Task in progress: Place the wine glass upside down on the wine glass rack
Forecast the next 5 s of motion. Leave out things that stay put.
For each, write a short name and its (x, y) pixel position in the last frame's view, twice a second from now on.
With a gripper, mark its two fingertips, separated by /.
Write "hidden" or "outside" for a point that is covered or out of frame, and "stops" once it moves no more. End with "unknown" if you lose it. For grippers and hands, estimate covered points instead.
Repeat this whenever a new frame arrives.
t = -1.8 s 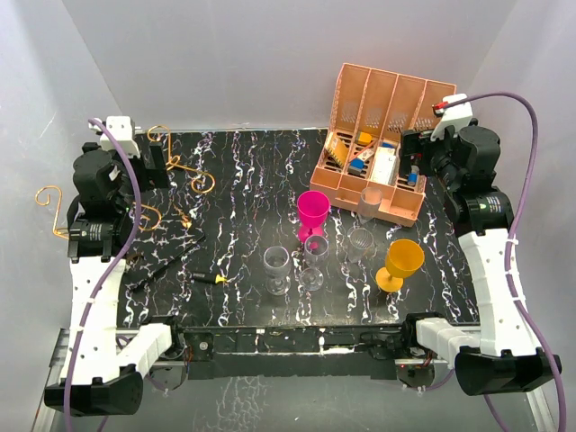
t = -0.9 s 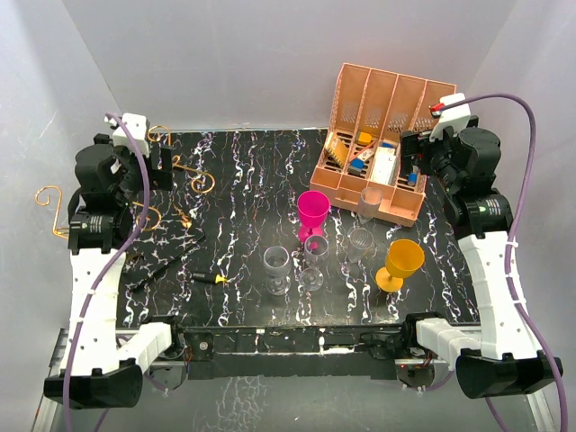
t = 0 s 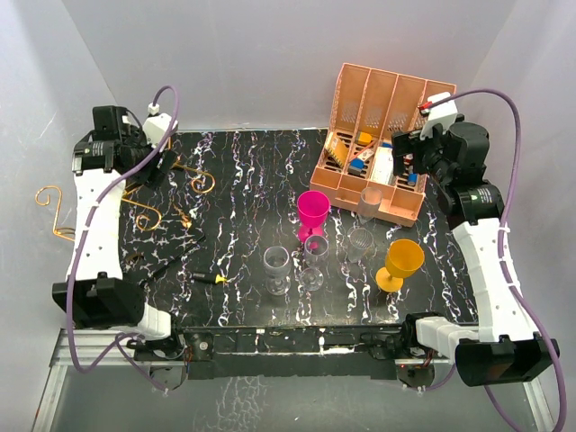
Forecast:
gold wire wine glass rack: (133, 213) (133, 212) (145, 200) (162, 187) (173, 179) stops
robot's left gripper: (142, 166)/(164, 180) (156, 171)/(163, 176) (167, 158)/(172, 161) (181, 137)/(187, 138) (183, 131)/(189, 131) (178, 136)/(197, 135) (167, 110)/(201, 116) (216, 129)/(243, 147) stops
robot's right gripper: (394, 151)/(433, 140) (391, 154)/(430, 143) (389, 155)/(426, 145) (388, 155)/(425, 145) (383, 158)/(417, 146) (372, 159)/(405, 144) (350, 187)/(374, 164) (357, 196)/(383, 175) (362, 200)/(388, 180) (365, 205)/(391, 186) (365, 204)/(390, 186)

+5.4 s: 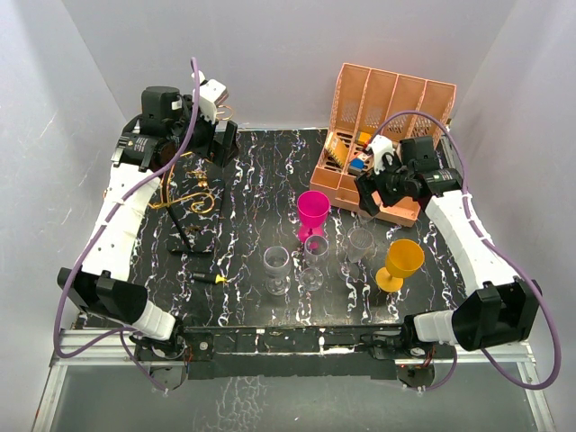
clear wine glass: (367, 211) (367, 211) (367, 211) (367, 211) (367, 211) (369, 210) (374, 185) (366, 133) (336, 103) (318, 100) (313, 103)
robot's left gripper: (213, 134)/(241, 152) (214, 135)/(241, 153) (214, 137)/(241, 155) (213, 137)/(240, 155) (213, 137)/(240, 155) (213, 136)/(240, 155) (207, 138)/(236, 154) (206, 125)/(236, 139) (229, 110)/(255, 115) (252, 116)/(269, 116) (264, 117)/(269, 116)
robot's right gripper: (360, 205)/(382, 189) (360, 205)/(379, 191) (362, 202)/(383, 187) (376, 187)/(394, 178) (376, 193)/(388, 187) (378, 193)/(382, 191) (386, 172)/(388, 171) (387, 114)/(390, 112) (366, 84)/(368, 82) (353, 81)/(355, 80) (345, 87)/(347, 86)

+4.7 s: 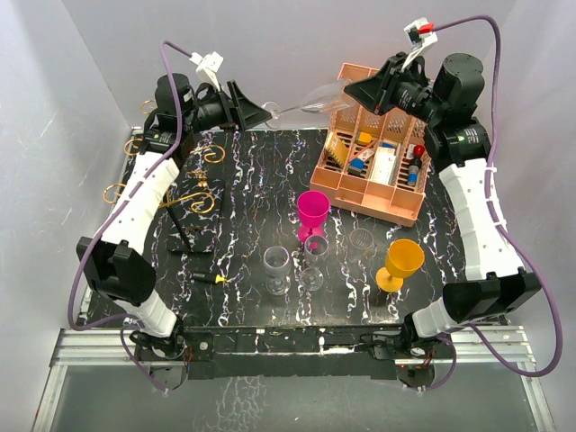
clear wine glass: (314, 102) (312, 104) (308, 106) (256, 97) (179, 77) (128, 111) (107, 130) (154, 131) (169, 127) (164, 122) (155, 119)
robot's left gripper: (260, 115)/(270, 115) (265, 117)/(268, 116) (265, 117)/(266, 117) (210, 107)/(211, 107) (111, 82)/(113, 82) (59, 94)/(62, 94) (84, 114)/(86, 115) (145, 113)/(146, 114) (161, 108)/(162, 109) (154, 99)/(155, 101) (143, 98)/(144, 100)
robot's right gripper: (347, 85)/(349, 85) (344, 87)/(346, 86) (341, 91)/(343, 90) (343, 96)/(363, 84) (345, 109)/(368, 91) (338, 147)/(361, 127) (338, 151)/(362, 130) (338, 156)/(361, 136) stops

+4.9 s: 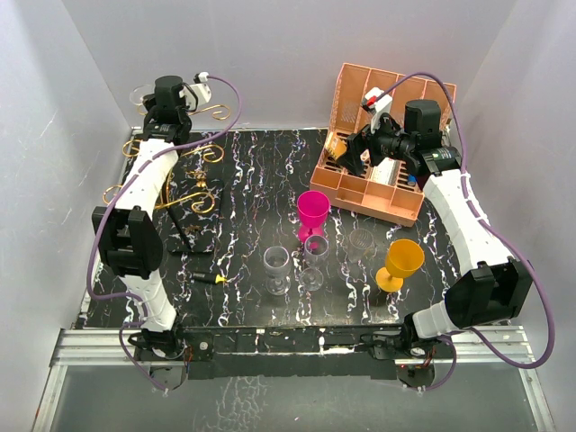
clear wine glass: (157, 119) (148, 119) (147, 124) (150, 127) (151, 130) (151, 131) (151, 131) hidden hidden hidden hidden
robot's left gripper: (145, 98)/(146, 100) (135, 100)/(136, 102) (135, 107)/(136, 108) (144, 110)/(145, 112) (148, 112)/(150, 115) (148, 111)/(153, 117) (141, 103)/(153, 117) (153, 103)/(183, 119) (159, 103)/(194, 118) (160, 109)/(195, 125) (159, 110)/(195, 126)
robot's right gripper: (337, 159)/(359, 139) (337, 160)/(359, 139) (337, 161)/(358, 141) (335, 163)/(357, 143) (335, 163)/(357, 143) (335, 164)/(356, 143) (332, 165)/(353, 144) (330, 179)/(348, 155) (319, 228)/(327, 198) (318, 244)/(323, 223) (317, 240)/(319, 233)

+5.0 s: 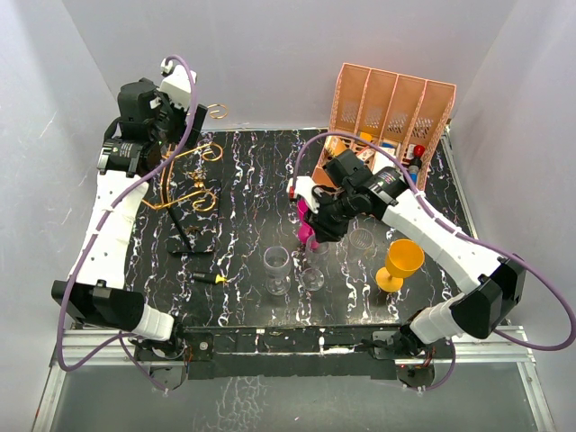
clear wine glass: (315, 260) (314, 253) (302, 232) (279, 185) (280, 134) (291, 116) (291, 112) (288, 112) (284, 120) (253, 114) (244, 132)
robot's left gripper: (159, 110)/(194, 126) (158, 111)/(194, 128) (158, 111)/(194, 128) (161, 112)/(197, 126) (198, 115)/(229, 123) (229, 127)/(250, 127) (243, 127)/(252, 125) (248, 126)/(250, 125) (243, 128)/(244, 128) (208, 110)/(210, 110) (205, 107)/(207, 108)
robot's right gripper: (317, 240)/(319, 233) (317, 232)/(317, 229) (305, 211)/(305, 209) (287, 169)/(289, 166) (298, 114)/(300, 112) (319, 99)/(322, 98) (320, 95)/(322, 94) (319, 95)/(321, 93) (318, 101)/(330, 93) (337, 102)/(361, 88) (337, 152)/(359, 136)

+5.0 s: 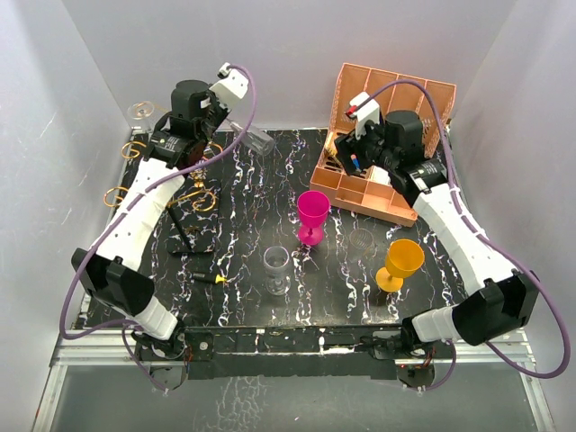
clear wine glass: (244, 133) (215, 132) (204, 127) (203, 126) (207, 123) (209, 120) (214, 120) (218, 121) (225, 123) (232, 128) (231, 131)
robot's left gripper: (203, 108)/(205, 109) (187, 111)/(188, 112) (184, 104)/(186, 105) (192, 107)/(193, 108) (197, 104)/(198, 105) (199, 100)/(200, 101) (204, 99)/(205, 100) (210, 99)/(211, 100) (216, 101)/(217, 103) (220, 109)/(221, 111) (219, 110)/(219, 112)
robot's right gripper: (337, 154)/(359, 138) (339, 165)/(362, 148) (341, 163)/(364, 147) (342, 162)/(365, 146) (341, 165)/(364, 148) stops

